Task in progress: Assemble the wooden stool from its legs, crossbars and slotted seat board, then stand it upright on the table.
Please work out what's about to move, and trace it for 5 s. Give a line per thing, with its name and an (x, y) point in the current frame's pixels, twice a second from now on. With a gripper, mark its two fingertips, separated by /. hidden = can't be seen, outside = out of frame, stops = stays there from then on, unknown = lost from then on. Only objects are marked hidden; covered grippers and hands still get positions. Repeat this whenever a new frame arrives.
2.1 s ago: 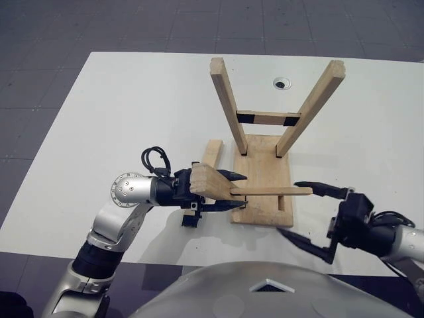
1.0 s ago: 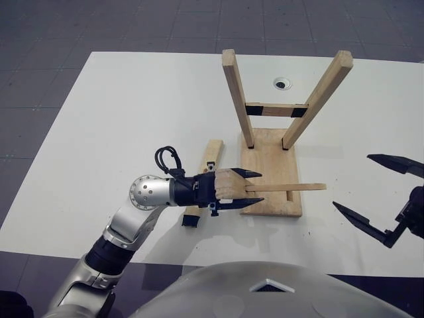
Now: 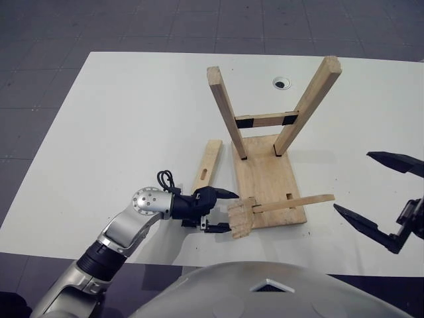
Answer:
slotted wooden leg: (203, 182) (203, 182) (201, 182) (200, 181) (198, 180) (186, 172) (148, 46) (216, 53) (278, 74) (280, 76) (282, 81)
left gripper: (239, 197)/(241, 228) (228, 172)/(233, 211) (214, 175)/(223, 203) (200, 179)/(213, 194) (185, 183)/(203, 186) (176, 176)/(192, 178) (134, 48)/(162, 48) (202, 58)/(227, 76) (234, 111)/(252, 138) (238, 114)/(255, 142) (246, 121)/(260, 150)
right gripper: (366, 154)/(333, 204) (371, 156)/(337, 208) (382, 146)/(343, 197) (393, 137)/(349, 185) (404, 127)/(356, 174) (422, 109)/(368, 150) (382, 56)/(339, 103) (276, 64)/(266, 133) (248, 44)/(246, 118) (235, 66)/(236, 117) (223, 91)/(231, 122)

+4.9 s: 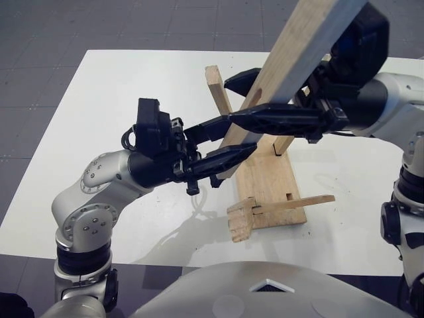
slotted wooden leg: (282, 78) (299, 83) (321, 85) (359, 114) (368, 153) (354, 185) (354, 205) (363, 247) (333, 235) (329, 233) (322, 225)
left gripper: (242, 117)/(257, 145) (245, 120)/(257, 152) (242, 119)/(253, 154) (215, 153)/(222, 183) (212, 193)/(217, 219) (228, 210)/(233, 237) (231, 211)/(237, 237) (231, 210)/(237, 236) (230, 207)/(237, 233) stops
right gripper: (224, 84)/(229, 117) (239, 97)/(244, 127) (258, 104)/(261, 134) (311, 121)/(311, 145) (329, 151)/(328, 172) (314, 178)/(313, 201) (311, 189)/(309, 214) (312, 214)/(309, 242) (292, 203)/(287, 229) (290, 204)/(285, 230) (283, 199)/(278, 225)

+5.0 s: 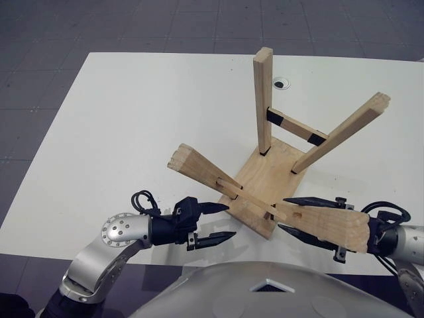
partly assembled wooden stool: (272, 150) (272, 150) (275, 145) (286, 135) (302, 132) (304, 128) stops
slotted wooden leg: (322, 225) (316, 227) (308, 225) (314, 209) (327, 204) (332, 188) (336, 182) (333, 184) (329, 186) (329, 181) (318, 185)
right gripper: (283, 199)/(278, 225) (278, 199)/(272, 224) (275, 195)/(266, 219) (286, 181)/(274, 202) (300, 176)/(288, 196) (306, 166)/(293, 186) (309, 163)/(295, 182) (305, 164)/(291, 183) (302, 164)/(288, 183) (303, 163)/(289, 181) (293, 164)/(279, 183)

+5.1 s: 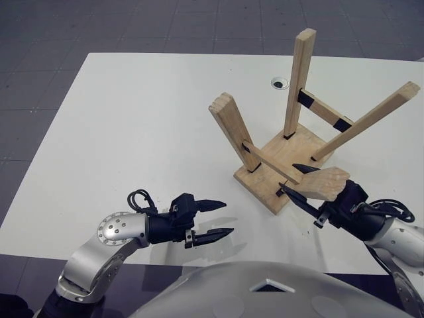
partly assembled wooden stool: (302, 126) (303, 126) (304, 126) (305, 126) (306, 127) (306, 127) (304, 127) (301, 125) (298, 123) (295, 126) (293, 128)
slotted wooden leg: (317, 185) (319, 181) (323, 180) (327, 178) (332, 176) (333, 173) (329, 170) (324, 168) (319, 165) (319, 171) (318, 178)
right gripper: (292, 164)/(278, 183) (293, 162)/(280, 180) (296, 162)/(283, 181) (299, 162)/(287, 182) (303, 161)/(292, 182) (303, 161)/(293, 181) (300, 160)/(289, 178) (296, 157)/(285, 175) (293, 155)/(280, 172) (291, 160)/(279, 178) (289, 164)/(278, 183)

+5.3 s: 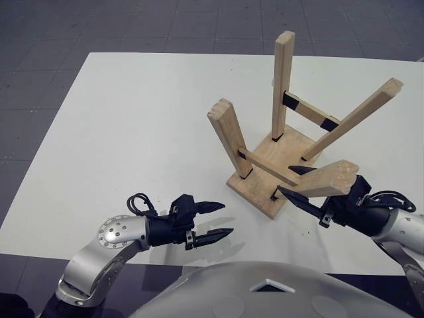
partly assembled wooden stool: (291, 129) (284, 130) (273, 136) (262, 140) (268, 130) (273, 125) (278, 122) (283, 118) (285, 108) (286, 103) (287, 103)
slotted wooden leg: (317, 182) (309, 187) (309, 180) (291, 205) (310, 185) (322, 171) (329, 162) (335, 152) (335, 135) (334, 130) (335, 134)
right gripper: (288, 167)/(277, 187) (282, 169)/(270, 189) (279, 170)/(268, 188) (262, 184)/(254, 206) (278, 171)/(273, 193) (288, 162)/(285, 185) (295, 157)/(293, 179) (300, 149)/(300, 172) (301, 134)/(299, 157) (302, 128)/(298, 150) (304, 131)/(299, 153)

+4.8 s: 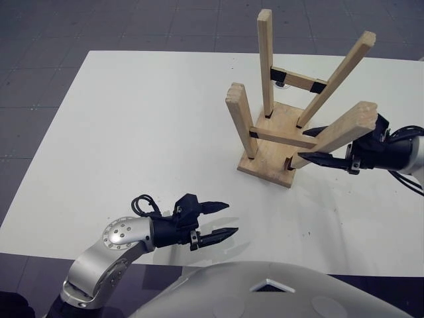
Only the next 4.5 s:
partly assembled wooden stool: (287, 103) (287, 102) (288, 102) (290, 101) (290, 100) (289, 101) (288, 101) (287, 101) (283, 101) (274, 99)
slotted wooden leg: (334, 135) (337, 132) (340, 132) (343, 134) (342, 134) (338, 136) (335, 138) (329, 140) (324, 140) (309, 141)
right gripper: (302, 133)/(297, 154) (306, 130)/(300, 151) (310, 129)/(303, 150) (313, 130)/(306, 151) (312, 130)/(304, 150) (307, 132)/(300, 152) (305, 134)/(298, 153) (300, 135)/(293, 154) (296, 135)/(290, 155) (284, 136)/(278, 155)

